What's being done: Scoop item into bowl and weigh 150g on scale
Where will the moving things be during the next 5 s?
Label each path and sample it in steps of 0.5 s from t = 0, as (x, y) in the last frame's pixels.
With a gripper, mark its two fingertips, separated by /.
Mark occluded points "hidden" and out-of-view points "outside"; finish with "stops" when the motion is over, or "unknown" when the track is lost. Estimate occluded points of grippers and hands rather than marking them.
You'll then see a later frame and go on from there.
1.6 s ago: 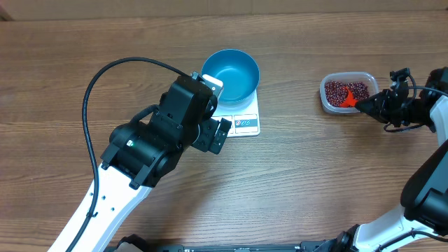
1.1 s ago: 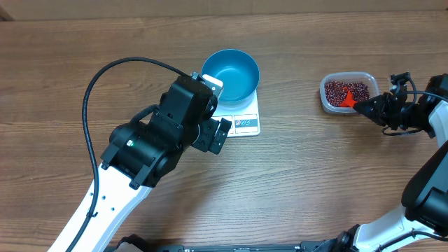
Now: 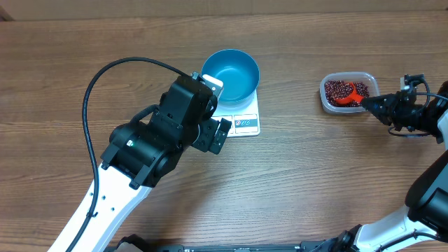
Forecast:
orange measuring scoop: (349, 95) (350, 95) (350, 95) (348, 94) (347, 83) (323, 83) (279, 77) (245, 72) (236, 75) (237, 77) (241, 75)
robot's right gripper: (363, 103)/(363, 103) (364, 105)/(364, 105) (368, 106)/(368, 106) (366, 105)/(366, 105) (366, 98)/(366, 98) (341, 96)/(341, 96) (302, 83)/(302, 83) (266, 79)/(266, 79) (258, 80)/(258, 80) (258, 80)/(258, 80) (258, 84)/(258, 84)

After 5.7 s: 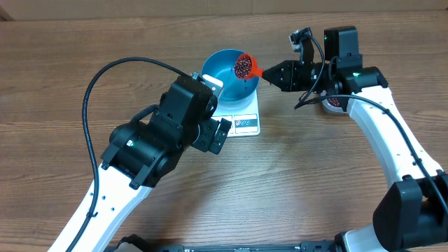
orange measuring scoop: (247, 67) (242, 72) (244, 73) (244, 73) (245, 74) (246, 74) (243, 72) (239, 71) (241, 76) stops
robot's right gripper: (266, 75)/(266, 75) (259, 79)/(259, 79) (260, 80)/(260, 80) (260, 81)/(260, 81) (261, 82)/(261, 82) (262, 81)/(262, 81) (259, 77)/(259, 77) (257, 79)/(257, 79) (258, 83)/(258, 83) (257, 83)/(257, 83) (256, 78)/(256, 78)

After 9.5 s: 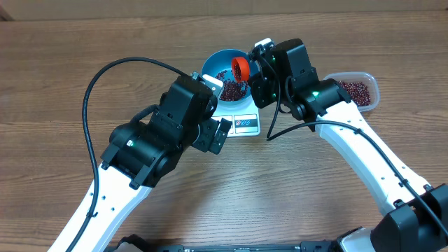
orange measuring scoop: (242, 69) (239, 71) (236, 70) (236, 72) (237, 69) (237, 69) (239, 73) (239, 74) (242, 69) (238, 72) (233, 76)

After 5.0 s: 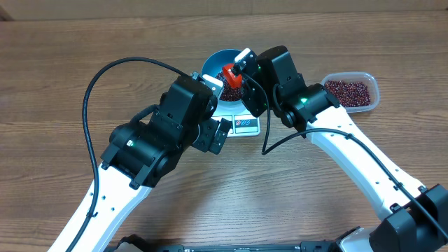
orange measuring scoop: (233, 76) (236, 73) (284, 72) (343, 73) hidden hidden hidden hidden (340, 93) stops
robot's right gripper: (245, 86)/(245, 86) (246, 84)/(246, 84) (300, 67)/(300, 67) (358, 79)/(358, 79) (355, 100)/(355, 100) (338, 102)/(338, 102) (334, 98)/(334, 98) (333, 97)/(333, 97) (339, 96)/(339, 96) (340, 98)/(340, 98) (343, 99)/(343, 99)

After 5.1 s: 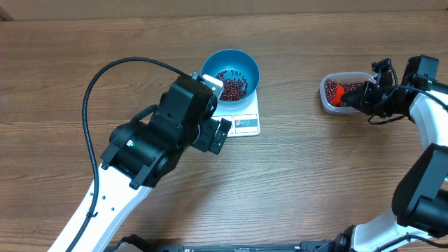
orange measuring scoop: (339, 95) (339, 97) (343, 97) (344, 94) (346, 91) (347, 88) (327, 82) (307, 76) (263, 65) (238, 69) (244, 67)
robot's right gripper: (343, 99)/(343, 99) (346, 102)/(346, 102) (354, 104)/(354, 104) (360, 105)/(360, 105) (366, 103)/(366, 103) (365, 100)/(365, 100) (365, 93)/(365, 93) (329, 88)/(329, 88) (287, 73)/(287, 73) (259, 74)/(259, 74) (264, 72)/(264, 72)

